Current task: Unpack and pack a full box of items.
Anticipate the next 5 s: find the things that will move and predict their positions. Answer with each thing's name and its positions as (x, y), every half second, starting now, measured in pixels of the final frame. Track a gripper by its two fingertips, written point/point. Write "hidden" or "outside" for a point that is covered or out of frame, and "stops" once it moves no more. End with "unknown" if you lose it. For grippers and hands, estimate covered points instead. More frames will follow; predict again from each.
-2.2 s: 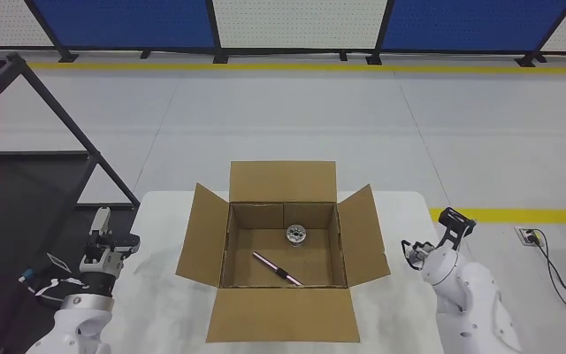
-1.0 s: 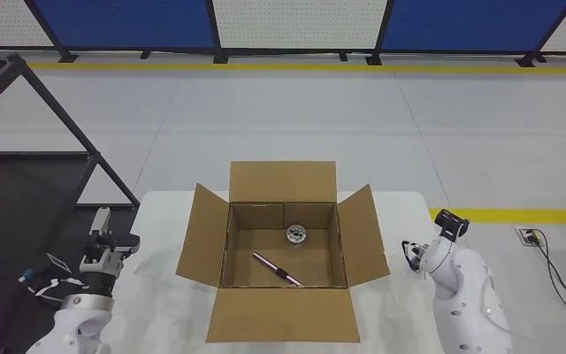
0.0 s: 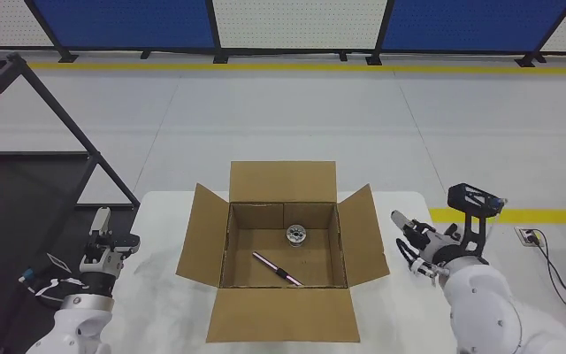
robot's right gripper: (391, 212)/(451, 234) (322, 232)/(386, 222) (303, 241)/(365, 221) (267, 236)/(316, 210) (265, 242)/(312, 222) (268, 245)/(314, 231) (268, 239)/(312, 230) (269, 239)/(312, 226) (283, 234)/(301, 229) (275, 229)/(294, 222) (280, 238)/(300, 228)

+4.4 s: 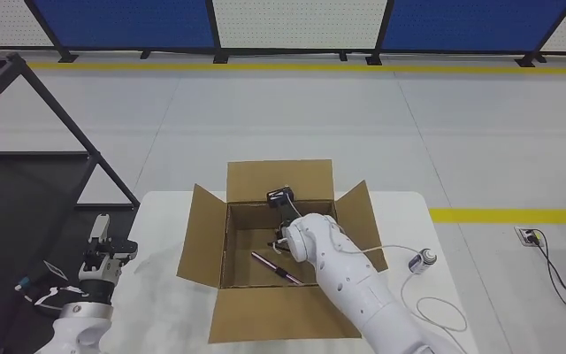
round metal part: hidden hidden (292, 241) (319, 242) (387, 247) (406, 260) (400, 266) stops
robot's right gripper: (277, 230)/(295, 224) (278, 233)/(298, 224) (284, 243)/(304, 232) (294, 237)/(316, 225) (400, 233)/(422, 229) (404, 258)/(425, 258) (393, 259)/(413, 262) (391, 258)/(413, 260) (384, 257)/(406, 259) stops

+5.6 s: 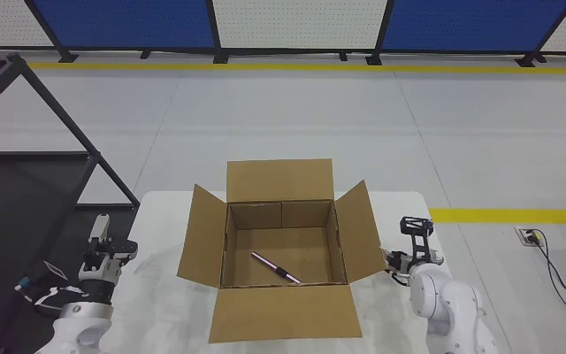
robot's left gripper: (126, 245)/(101, 215) (126, 245)/(101, 215) (126, 245)/(101, 215) (131, 242)/(108, 213) (119, 257)/(93, 228) (121, 255)/(94, 226) (131, 250)/(109, 218) (131, 241)/(109, 208) (132, 241)/(109, 208) (137, 247)/(115, 215) (137, 247)/(115, 215)
robot's right gripper: (379, 250)/(431, 257) (394, 245)/(454, 253) (381, 231)/(451, 228) (345, 235)/(414, 214) (264, 231)/(312, 189) (253, 234)/(295, 195) (257, 252)/(292, 211) (259, 267)/(289, 227) (261, 270)/(292, 232) (266, 279)/(294, 242) (272, 280)/(293, 248)

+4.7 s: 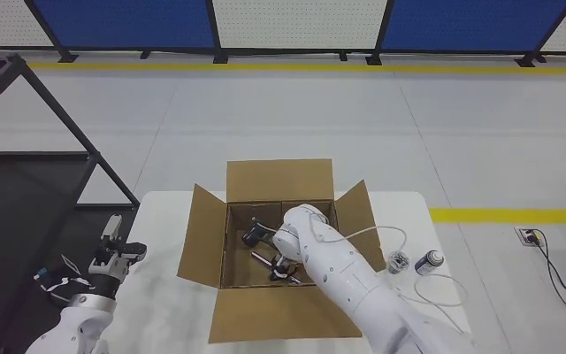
metal rod with black band: (277, 269) (277, 269) (278, 269) (280, 268) (281, 267) (283, 267) (285, 259) stops
robot's right gripper: (268, 281)/(295, 243) (276, 276)/(290, 255) (277, 278)/(290, 260) (279, 270)/(287, 259) (279, 273)/(287, 262) (284, 271)/(286, 268) (282, 261)/(284, 258) (281, 250)/(283, 247) (277, 247)/(279, 245) (289, 265)/(291, 262) (291, 268)/(293, 264)

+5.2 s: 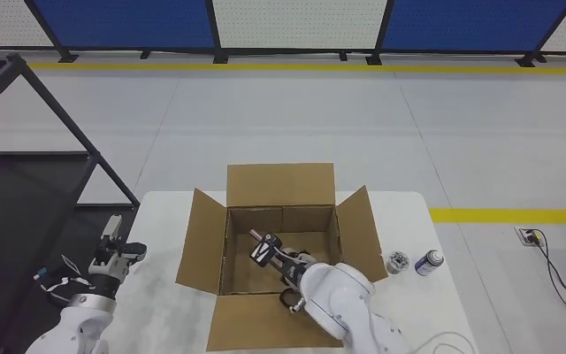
metal rod with black band: (287, 255) (303, 247) (320, 238) (336, 230) (428, 273) (451, 304) (426, 305) (408, 307) (404, 312) (402, 316) (402, 319)
robot's right gripper: (282, 261)/(285, 258) (278, 234)/(282, 231) (308, 236)/(313, 234) (327, 234)/(331, 232) (431, 277)/(434, 275) (451, 304)/(453, 304) (409, 305)/(411, 306) (406, 305)/(408, 308) (399, 309)/(402, 311) (399, 315)/(402, 317) (396, 316)/(408, 323)

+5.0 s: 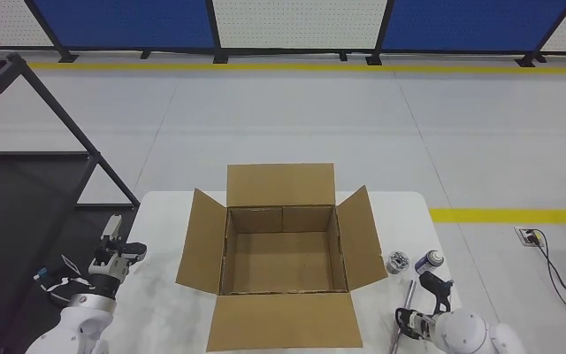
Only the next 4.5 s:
robot's left gripper: (137, 247)/(115, 215) (137, 247)/(115, 215) (137, 247)/(115, 215) (137, 247)/(115, 215) (146, 241)/(120, 210) (178, 259)/(165, 235) (177, 259)/(161, 233) (172, 258)/(150, 226) (176, 259)/(155, 226) (177, 259)/(155, 226)
robot's right gripper: (396, 316)/(408, 323) (396, 311)/(417, 325) (405, 286)/(453, 312) (411, 276)/(464, 298) (407, 266)/(453, 286) (411, 244)/(431, 262) (397, 239)/(411, 258) (365, 223)/(376, 243) (332, 229)/(349, 243) (324, 233)/(340, 248)

